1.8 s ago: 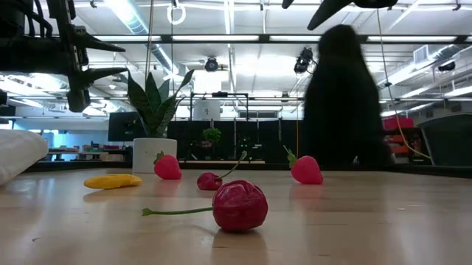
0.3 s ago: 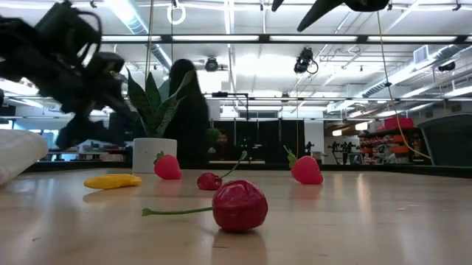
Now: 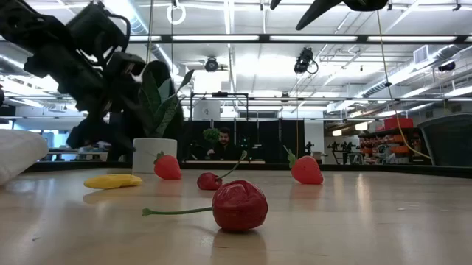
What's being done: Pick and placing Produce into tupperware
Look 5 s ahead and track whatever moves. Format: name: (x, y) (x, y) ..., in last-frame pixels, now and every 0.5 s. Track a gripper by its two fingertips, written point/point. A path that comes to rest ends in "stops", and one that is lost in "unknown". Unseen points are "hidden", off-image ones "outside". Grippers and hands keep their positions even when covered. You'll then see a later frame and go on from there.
red strawberry: (167, 166) (167, 166) (167, 166) (167, 166) (167, 166) (167, 166) (192, 97) (199, 16) hidden hidden hidden
robot's left gripper: (137, 152)/(152, 129) (147, 164)/(163, 145) (153, 160)/(164, 146) (152, 159)/(160, 149) (152, 159)/(159, 149) (155, 155)/(156, 153) (183, 100)/(184, 99) outside outside outside outside
robot's right gripper: (273, 8)/(298, 28) (274, 6)/(298, 27) (274, 6)/(298, 27) (274, 6)/(298, 27) (274, 6)/(298, 27) (274, 6)/(298, 27) (276, 8)/(300, 29) (351, 49)/(372, 52) (366, 14)/(378, 23) outside/(392, 0) outside/(385, 3)

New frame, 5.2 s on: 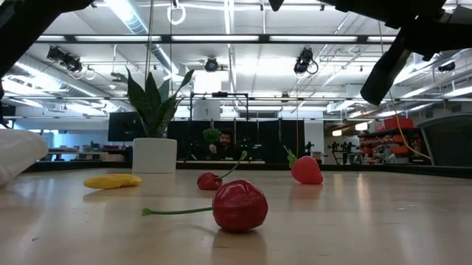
red strawberry: (306, 169) (306, 169) (306, 169) (306, 169) (306, 169) (306, 169) (306, 169) (306, 169) (318, 170) (323, 170) (325, 170)
robot's left gripper: outside outside outside (177, 10)/outside outside outside (69, 23)/(72, 14) (69, 26)/(72, 18) (71, 25)/(75, 17) stops
robot's right gripper: outside/(381, 5) (368, 3)/(377, 13) (373, 3)/(380, 17) (319, 43)/(331, 54) (295, 84)/(311, 90) (284, 107)/(300, 111) (283, 133)/(300, 134) (277, 156)/(293, 154) (287, 174)/(296, 171) (288, 171)/(293, 170) (290, 173)/(301, 172)

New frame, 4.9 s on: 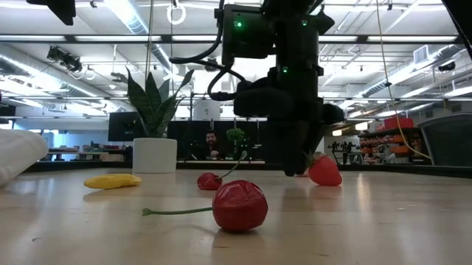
robot's left gripper: (72, 25)/(76, 17) (72, 25)/(76, 17) (74, 24)/(77, 16) (75, 23)/(78, 16) (80, 22)/(83, 14) (90, 18)/(93, 9) (89, 18)/(93, 9) (89, 21)/(90, 8) (170, 37)/(166, 21) (225, 134)/(221, 130) (245, 152)/(245, 151)
robot's right gripper: (290, 173)/(299, 172) (300, 170)/(307, 169) (302, 169)/(303, 169) (304, 57)/(304, 58) outside outside outside outside (321, 29)/(335, 38) (315, 38)/(329, 45) (315, 38)/(328, 45)

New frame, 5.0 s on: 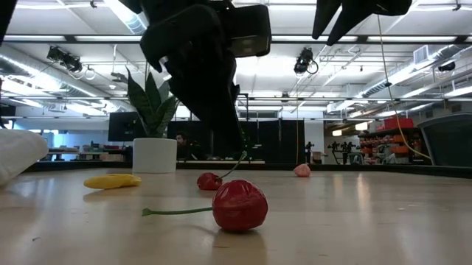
robot's left gripper: (245, 152)/(245, 151) (244, 169)/(244, 169) (316, 67)/(316, 66) outside outside outside outside outside outside outside outside
robot's right gripper: (315, 38)/(328, 45) (315, 38)/(328, 45) (330, 38)/(341, 41) (356, 21)/(366, 25) (357, 19)/(367, 23) (353, 24)/(363, 27) (354, 24)/(363, 28) (361, 24)/(368, 28) outside (339, 42)/(341, 48) (294, 132)/(314, 134)

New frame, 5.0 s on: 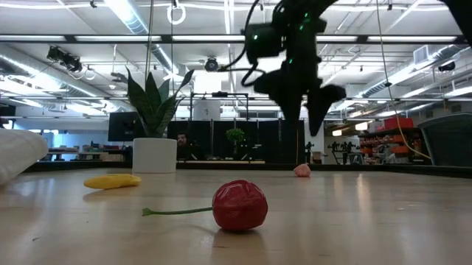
small pink peach: (302, 171) (302, 171) (301, 171) (301, 171) (300, 171) (300, 171) (299, 170) (324, 116) (366, 25) hidden hidden
robot's right gripper: (294, 132)/(314, 134) (288, 167)/(307, 165) (287, 160)/(304, 157) (287, 161)/(304, 158) (297, 171)/(314, 167) (289, 173)/(306, 170) (289, 173)/(305, 170) (289, 172)/(291, 171) (323, 49)/(325, 52) outside outside

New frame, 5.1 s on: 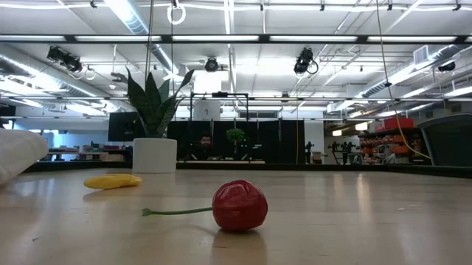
small yellow banana: (113, 181) (113, 181) (113, 181) (113, 181) (113, 181) (115, 181) (126, 181) (151, 163) (237, 84) (334, 7) hidden
robot's left gripper: outside outside (134, 116)/(152, 119) (110, 125)/(123, 130) (92, 171)/(103, 179) (95, 183)/(105, 192) (106, 195)/(109, 198) (113, 192)/(113, 192) (163, 142)/(164, 142) outside outside
robot's right gripper: outside outside (378, 3)/(393, 23) outside/(430, 9) outside/(437, 5) outside/(432, 4) outside/(421, 8) outside/(415, 11) outside/(415, 11) outside outside

